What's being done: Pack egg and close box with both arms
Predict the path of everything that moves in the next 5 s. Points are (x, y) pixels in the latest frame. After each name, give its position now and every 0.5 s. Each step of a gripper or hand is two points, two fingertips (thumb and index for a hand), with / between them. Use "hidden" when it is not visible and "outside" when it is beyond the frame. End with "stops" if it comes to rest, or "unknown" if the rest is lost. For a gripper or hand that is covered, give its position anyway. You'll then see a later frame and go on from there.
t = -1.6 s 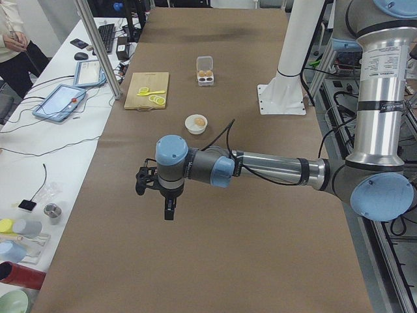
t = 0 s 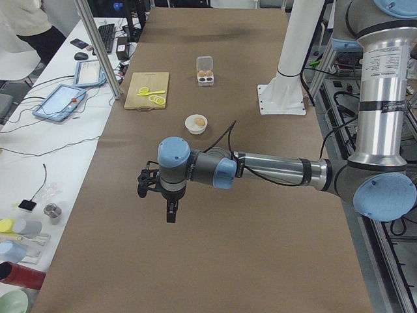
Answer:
robot's left gripper: (172, 219)/(175, 196) (172, 219)/(175, 196) (172, 219)/(175, 196) (163, 204)/(168, 182) (156, 179)/(163, 158) (155, 148)/(161, 131) (166, 125)/(168, 110) (183, 120)/(184, 107) (191, 120)/(194, 109) (194, 122)/(197, 112) (195, 124)/(198, 115)

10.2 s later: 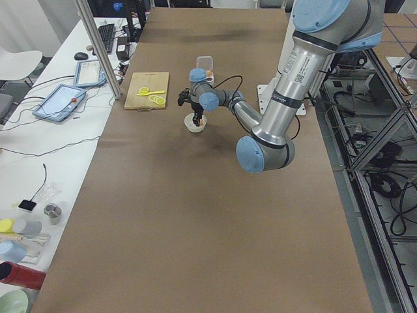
brown egg: (199, 121) (191, 109) (194, 96) (198, 81) (201, 68) (199, 69) (198, 70) (198, 71) (199, 73) (200, 75) (201, 78)
hand on the left: outside (341, 63)/(338, 67) (351, 81)/(347, 85) (361, 100)/(357, 105) (371, 120)/(367, 125) (371, 134)/(367, 139) (371, 142)/(367, 148) (369, 140)/(366, 145) (367, 137)/(365, 142) stops
hand on the right: outside (345, 57)/(343, 62) (355, 76)/(352, 81) (365, 97)/(364, 103) (376, 118)/(375, 125) (375, 137)/(372, 145) (374, 150)/(370, 160) (375, 152)/(370, 161) (376, 154)/(369, 163) stops
robot's left gripper: (198, 126)/(200, 121) (190, 116)/(192, 110) (189, 94)/(191, 87) (199, 86)/(201, 80) (202, 74)/(204, 67) (198, 74)/(200, 68) (198, 76)/(200, 70) (200, 77)/(202, 71) (200, 78)/(201, 72) (199, 77)/(200, 71) (198, 78)/(200, 68)

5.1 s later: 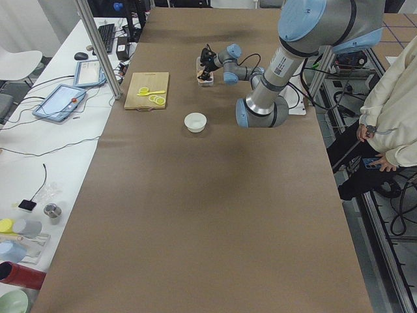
hand on the right: (375, 156)/(369, 164) (380, 171)/(376, 180) (391, 205)/(390, 213) (399, 233)/(402, 242) outside outside outside outside outside outside outside
robot's left gripper: (198, 78)/(201, 67) (196, 74)/(199, 62) (190, 82)/(194, 70) (178, 95)/(182, 81) (164, 113)/(168, 98) (156, 127)/(160, 110) (151, 138)/(153, 121) (149, 144)/(151, 127) (147, 141)/(149, 123) (144, 135)/(146, 118) (142, 135)/(144, 118)
robot's right gripper: (201, 7)/(202, 4) (200, 7)/(200, 4) (198, 6)/(199, 3) (197, 10)/(199, 7) (199, 25)/(201, 22) (202, 35)/(202, 35) (203, 49)/(203, 49) (203, 53)/(203, 53) (202, 59)/(202, 59) (200, 64)/(200, 64) (201, 68)/(201, 68)

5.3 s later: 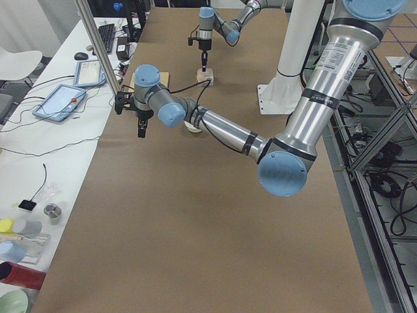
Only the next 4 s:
robot's left gripper: (141, 136)/(144, 119) (138, 142)/(141, 124) (132, 168)/(139, 150) (138, 202)/(145, 180) (147, 219)/(152, 196) (147, 226)/(152, 203) stops
robot's right gripper: (203, 71)/(203, 71) (199, 69)/(199, 69) (187, 49)/(188, 47) (186, 23)/(186, 17) (193, 7)/(192, 3) (196, 4)/outside stops

